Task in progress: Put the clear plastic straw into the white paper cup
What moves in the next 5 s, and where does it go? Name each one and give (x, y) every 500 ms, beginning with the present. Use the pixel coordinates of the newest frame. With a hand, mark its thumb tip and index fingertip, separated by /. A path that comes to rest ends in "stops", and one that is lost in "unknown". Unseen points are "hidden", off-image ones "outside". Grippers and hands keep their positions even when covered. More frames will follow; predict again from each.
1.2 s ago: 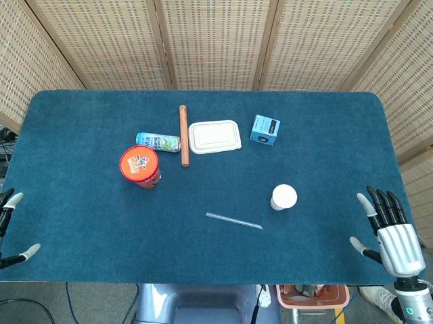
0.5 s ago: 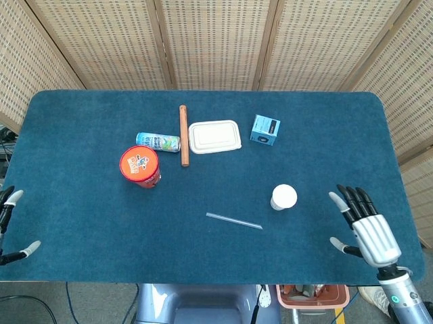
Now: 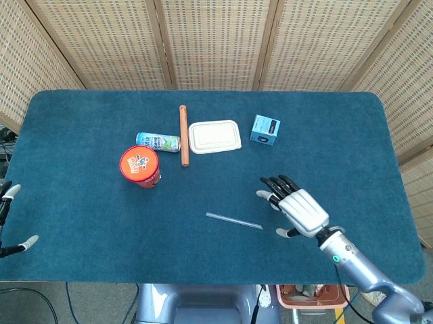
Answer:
clear plastic straw: (234, 221) (234, 221) (234, 221) (234, 221) (234, 221) (234, 219) (229, 219) (223, 216) (235, 200) (265, 182) (269, 184)
left robot hand: (38, 237)/(20, 186) (36, 232)/(17, 181) (33, 231)/(13, 180) (34, 230)/(14, 180) (33, 230)/(13, 180) (33, 230)/(13, 179) (34, 231)/(14, 179) (36, 231)/(16, 180) (37, 232)/(18, 181) (39, 232)/(21, 182) (39, 232)/(22, 181)
right robot hand: (277, 231)/(257, 193) (230, 227)/(219, 205) (218, 222)/(213, 208) (217, 223)/(214, 211) (219, 222)/(216, 212) (219, 222)/(216, 216) (215, 225)/(213, 220) (209, 222)/(207, 216) (222, 202)/(221, 196) (255, 178)/(256, 171) (262, 180)/(262, 174)

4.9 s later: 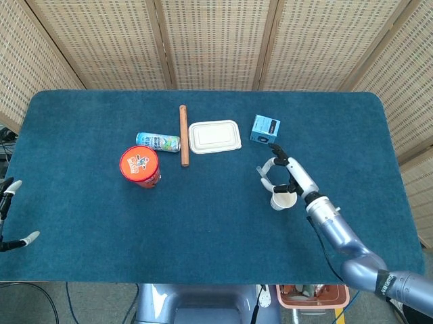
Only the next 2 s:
right robot hand: (262, 180)/(262, 173) (261, 182)/(260, 177) (265, 187)/(267, 175) (272, 198)/(273, 159) (298, 211)/(297, 163)

